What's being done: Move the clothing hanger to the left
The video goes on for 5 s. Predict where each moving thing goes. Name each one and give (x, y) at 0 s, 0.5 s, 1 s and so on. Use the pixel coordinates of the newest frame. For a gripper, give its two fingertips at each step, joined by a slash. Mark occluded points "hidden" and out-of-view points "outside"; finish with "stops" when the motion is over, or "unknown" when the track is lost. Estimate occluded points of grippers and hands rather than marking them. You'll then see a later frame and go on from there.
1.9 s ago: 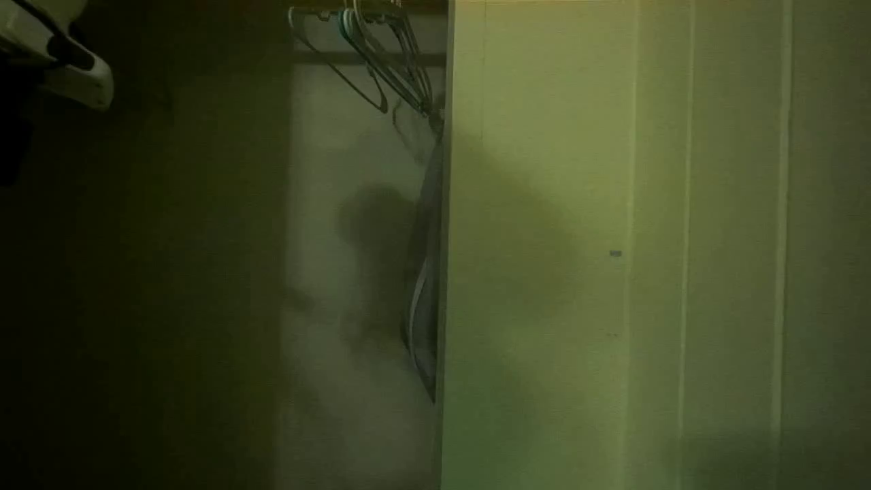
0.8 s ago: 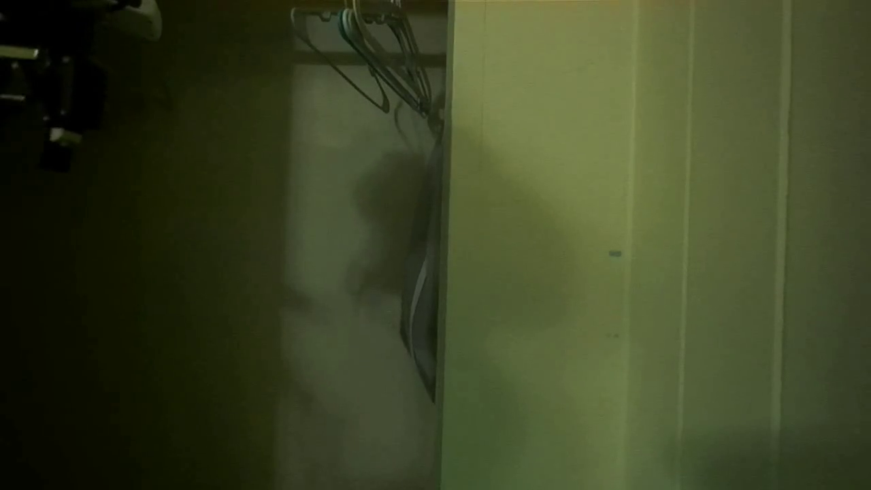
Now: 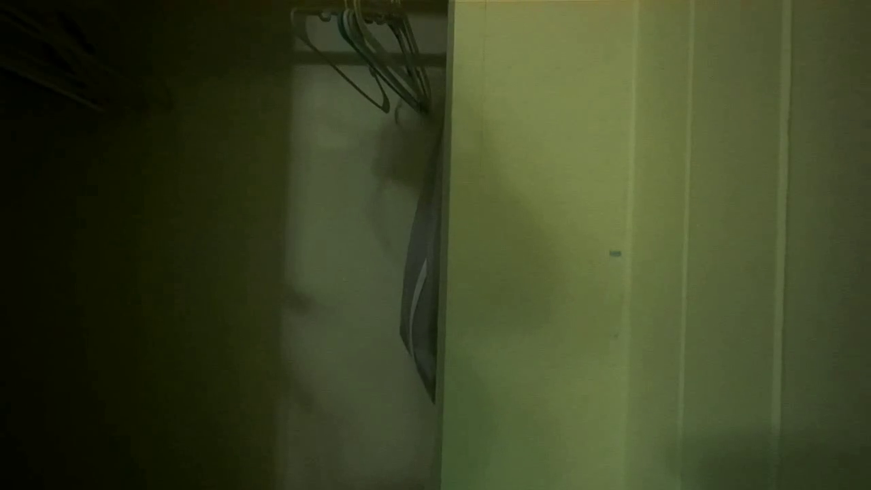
white plastic clothes hanger: (391, 45) (391, 45) (391, 45) (391, 45) (391, 45) (391, 45) (392, 45) (394, 45) (395, 42) (401, 32) (412, 15)
black robot gripper: outside outside outside outside outside outside outside (359, 30)/(401, 16) (374, 20)/(391, 15) (380, 16)/(393, 12) outside

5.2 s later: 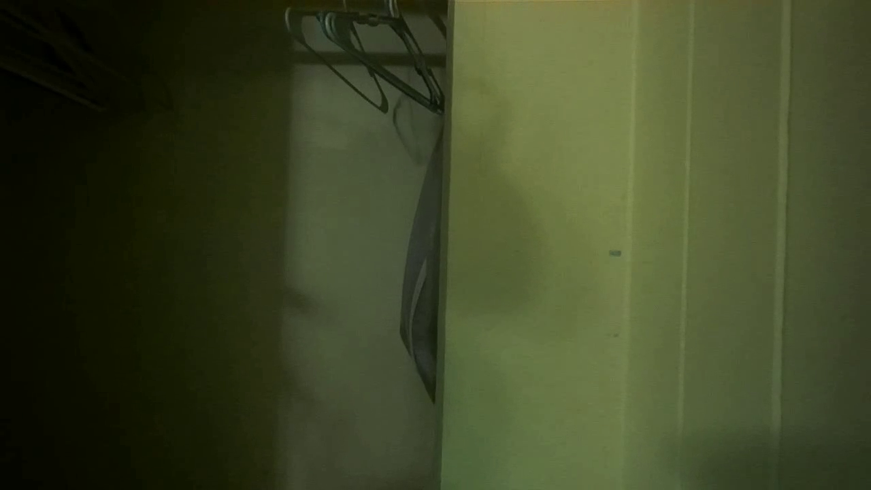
white plastic clothes hanger: (416, 8) (402, 9) (347, 29) (307, 28) (222, 29) (177, 22) (188, 10) (220, 6) (238, 12) (244, 20) (250, 28)

